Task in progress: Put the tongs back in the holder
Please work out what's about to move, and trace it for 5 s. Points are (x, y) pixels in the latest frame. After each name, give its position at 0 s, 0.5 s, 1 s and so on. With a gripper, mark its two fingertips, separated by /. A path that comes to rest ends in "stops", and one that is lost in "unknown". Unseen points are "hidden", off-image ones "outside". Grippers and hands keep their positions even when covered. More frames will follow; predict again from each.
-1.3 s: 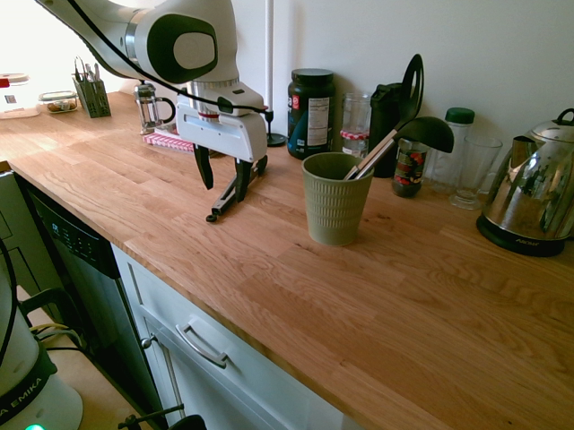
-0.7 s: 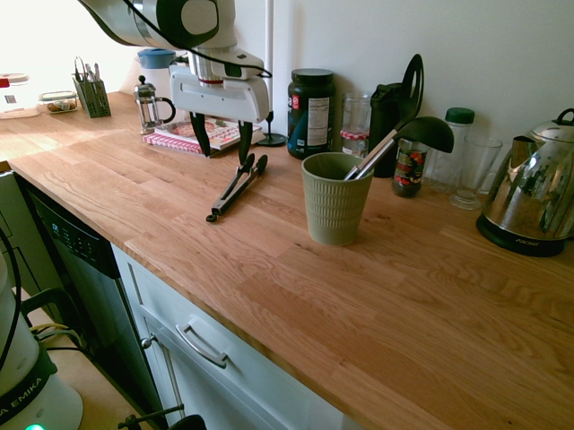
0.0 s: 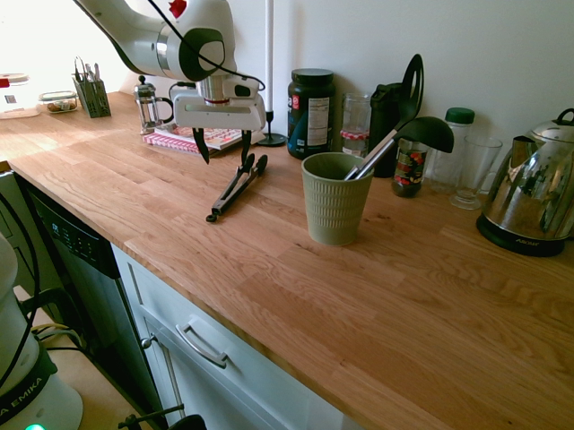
metal tongs with black tips: (239, 186) (239, 186) (240, 186) (239, 186) (237, 185) (247, 139) (275, 77) (319, 40) (346, 65) (340, 123) (336, 148)
gripper: (242, 161)/(209, 159) (250, 176)/(219, 175) (252, 175)/(224, 174) (246, 175)/(230, 175) (239, 177)/(236, 176) (243, 119)/(243, 119) (262, 57)/(262, 57) outside (338, 40)/(338, 40) (332, 107)/(332, 107) (326, 126)/(326, 126)

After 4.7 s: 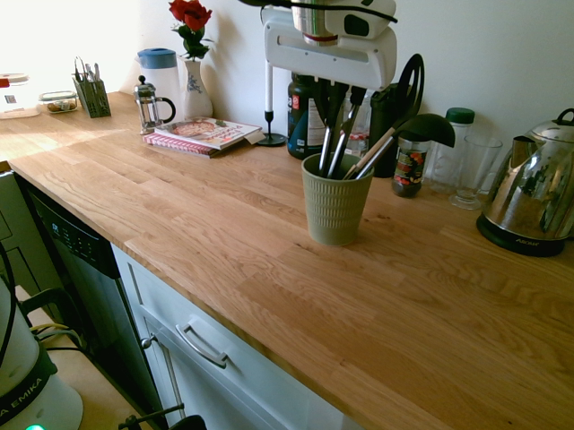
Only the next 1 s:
gripper: (328, 124)/(328, 124) (326, 126)/(326, 126) (309, 73)/(295, 69)

